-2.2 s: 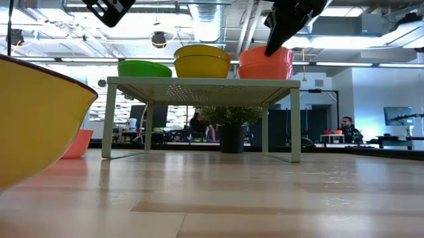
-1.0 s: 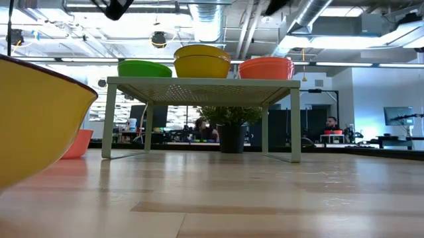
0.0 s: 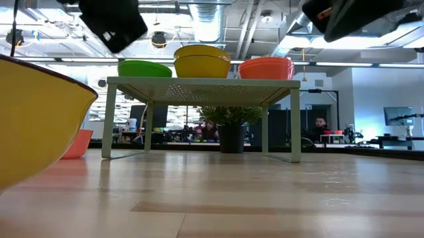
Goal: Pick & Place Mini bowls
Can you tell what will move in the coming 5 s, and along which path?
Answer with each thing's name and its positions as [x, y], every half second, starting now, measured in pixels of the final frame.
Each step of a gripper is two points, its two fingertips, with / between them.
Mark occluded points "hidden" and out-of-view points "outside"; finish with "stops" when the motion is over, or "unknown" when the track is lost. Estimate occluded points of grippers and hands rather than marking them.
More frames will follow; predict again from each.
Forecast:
yellow bowl with dark rim: [20, 122] [20, 122] [22, 123] [120, 52] [191, 13] [201, 29] [199, 40] [198, 53] [200, 59] stops
robot's left gripper: [137, 32]/[126, 15] [84, 76]/[66, 61] [48, 129]/[28, 118] [122, 80]/[121, 79] outside [190, 38]/[191, 37] [186, 52]/[187, 52] [188, 60]/[190, 58] [191, 62]/[193, 61] [191, 32]/[192, 30] [151, 12]/[150, 6]
robot's right gripper: [330, 40]/[329, 40] [340, 46]/[340, 47] [324, 46]/[324, 46] stops

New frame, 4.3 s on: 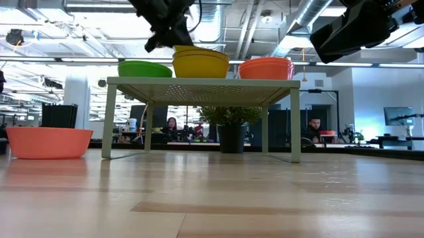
coral plastic bowl: [50, 143] [50, 143] [50, 143] [50, 143] [50, 143] [49, 116] [85, 30] [148, 29] [173, 34] [190, 34] [222, 28]
robot's left gripper: [192, 53]/[194, 51] [179, 6]/[180, 0] [93, 6]/outside [50, 92]/[47, 88] [44, 133]/[41, 133] [51, 134]/[51, 134] outside outside outside outside outside
robot's right gripper: [323, 49]/[322, 49] [323, 49]/[322, 49] [323, 49]/[322, 49] [319, 44]/[319, 44] [290, 26]/[283, 29] [279, 24]/[267, 28] [270, 20]/[257, 25] outside/[227, 7] [240, 1]/[208, 13] outside outside

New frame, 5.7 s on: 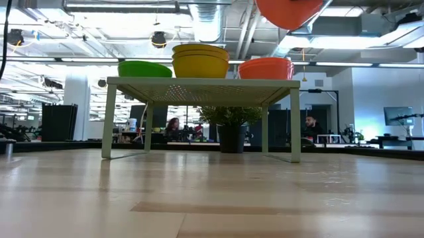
coral plastic bowl: [290, 2] [280, 23] [271, 43] [265, 58] [266, 63] stops
robot's right gripper: outside [278, 36]/[277, 36] [268, 58]/[268, 58] [269, 62]/[267, 63] [266, 38]/[263, 40] outside outside outside outside outside outside

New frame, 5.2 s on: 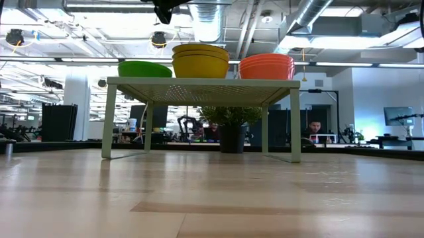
green plastic bowl: hidden hidden [395, 98] [372, 97] [356, 90] [336, 85] [319, 75] [298, 46] [270, 24] [208, 13] [162, 2]
robot's left gripper: outside outside outside outside [319, 49]/[318, 46] [315, 65]/[313, 64] [305, 79]/[304, 80] [294, 38]/[294, 38] [275, 5]/[275, 4] outside outside
robot's right gripper: outside outside [403, 117]/[403, 117] [374, 111]/[374, 111] [364, 109]/[364, 109] [346, 93]/[346, 93] [334, 81]/[334, 81] [309, 63]/[310, 65] [293, 18]/[295, 28] [321, 3]/[318, 16] [327, 3]/[323, 16]

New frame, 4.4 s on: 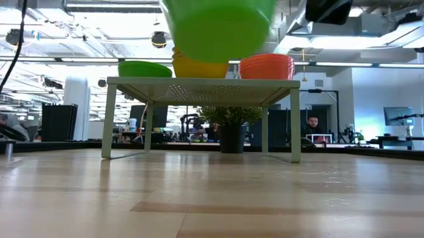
green plastic bowl: [218, 17] [167, 1] [146, 12] [139, 40] [141, 53] [143, 66] stops
robot's left gripper: outside outside outside [145, 39]/[145, 39] [154, 48]/[154, 48] [154, 54]/[155, 54] [158, 34]/[159, 31] outside outside outside [133, 1]/[133, 1]
robot's right gripper: [313, 9]/[312, 20] [326, 1]/[322, 14] [325, 6]/[320, 18] [324, 6]/[319, 18] [324, 6]/[319, 18] [324, 6]/[319, 18] outside/[314, 12] outside outside outside outside

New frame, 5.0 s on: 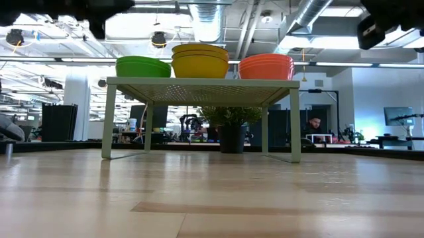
robot's left gripper: [133, 1]/[133, 1] outside [106, 28]/[106, 27] [106, 27]/[105, 27] [108, 32]/[107, 31] [110, 38]/[110, 38] stops
robot's right gripper: outside outside outside outside/[358, 5] [362, 12]/[353, 20] [358, 26]/[349, 33] stops

